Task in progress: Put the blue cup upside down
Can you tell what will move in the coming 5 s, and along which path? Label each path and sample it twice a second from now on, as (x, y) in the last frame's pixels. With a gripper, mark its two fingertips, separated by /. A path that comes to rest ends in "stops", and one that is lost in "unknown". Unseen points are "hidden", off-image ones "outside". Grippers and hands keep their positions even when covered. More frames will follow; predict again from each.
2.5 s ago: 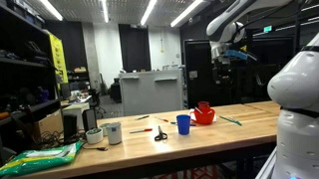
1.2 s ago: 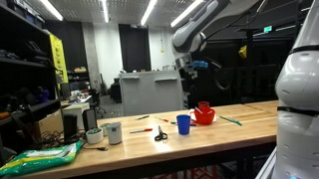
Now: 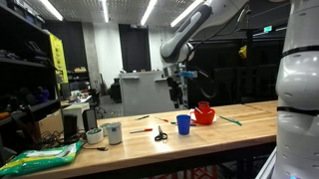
blue plastic cup: (183, 124) (183, 124) (183, 125) (183, 125) (183, 125) (183, 126) (181, 125) (179, 122) (177, 118) (175, 119) (173, 120)
gripper: (181, 105)/(178, 109) (181, 109)/(177, 113) (181, 116)/(177, 120) (182, 120)/(177, 125) (182, 126)/(178, 129) (182, 129)/(180, 130) (179, 127)/(179, 127) (175, 125)/(175, 125) (174, 121)/(173, 122) (165, 124)/(165, 124) (171, 121)/(170, 121)

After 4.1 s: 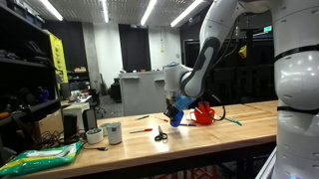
blue plastic cup: (176, 118) (174, 119) (173, 120) (175, 120) (175, 118) (175, 113) (175, 107) (168, 105) (161, 106) (158, 94) (164, 96)
gripper: (173, 121)/(172, 121) (165, 124)/(165, 124) (171, 121)/(171, 121) (172, 121)/(171, 122) (171, 122)/(171, 122) (171, 122)/(171, 122) (172, 113)/(171, 114) (165, 105)/(164, 105) (158, 111)/(157, 111) (153, 92)/(152, 92) (159, 93)/(159, 93)

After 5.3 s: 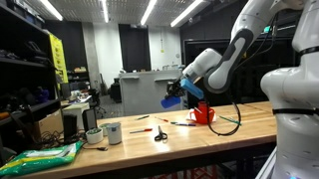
blue plastic cup: (170, 101) (179, 114) (182, 122) (179, 122) (178, 122) (177, 124) (176, 122) stops
gripper: (166, 99)/(165, 99) (174, 112)/(174, 112) (178, 121)/(177, 121) (179, 127)/(174, 125) (178, 125)/(169, 124) (177, 125)/(168, 125) (176, 118)/(166, 119) (176, 117)/(167, 121) (176, 108)/(169, 115) stops

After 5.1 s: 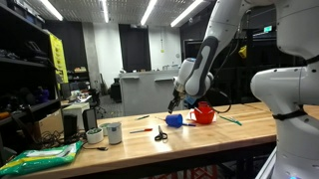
gripper: (176, 106)/(170, 113) (176, 105)/(172, 112) (179, 106)/(175, 112) (179, 106)/(175, 112) (179, 106)/(175, 112) (178, 107)/(175, 112) (178, 107)/(175, 112) (176, 106)/(173, 111) (176, 107)/(173, 111) (176, 109)/(173, 112) (175, 114)/(171, 117)

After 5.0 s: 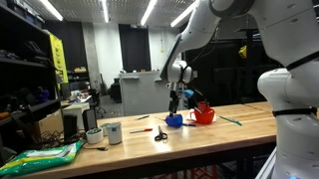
blue plastic cup: (174, 121) (171, 121) (171, 118) (166, 116) (164, 111) (163, 107) (162, 103) (167, 109) (169, 107) stops
gripper: (175, 114)/(171, 117) (170, 119)/(167, 123) (167, 118)/(165, 122) (163, 116)/(161, 119) (156, 109)/(153, 112) (155, 104)/(152, 107) (158, 100)/(154, 103) (163, 104)/(159, 107) (166, 103)/(162, 107) stops

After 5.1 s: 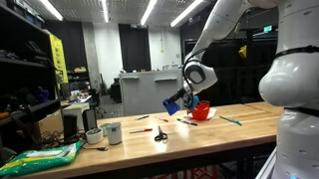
blue plastic cup: (171, 106) (171, 108) (171, 109) (171, 111) (169, 113) (165, 112) (160, 115) (159, 116) (158, 115) (156, 114) (154, 114)
blue marker: (187, 122) (187, 122) (187, 122) (187, 122) (187, 122) (186, 122) (182, 124) (179, 127) stops
gripper: (168, 102)/(163, 105) (169, 100)/(165, 103) (168, 100)/(164, 102) (168, 107)/(164, 109) (166, 108)/(162, 110) (163, 107)/(159, 110) (156, 112)/(152, 115) (157, 111)/(152, 114) (157, 109)/(152, 113) (154, 108)/(149, 111) (152, 109)/(147, 113)

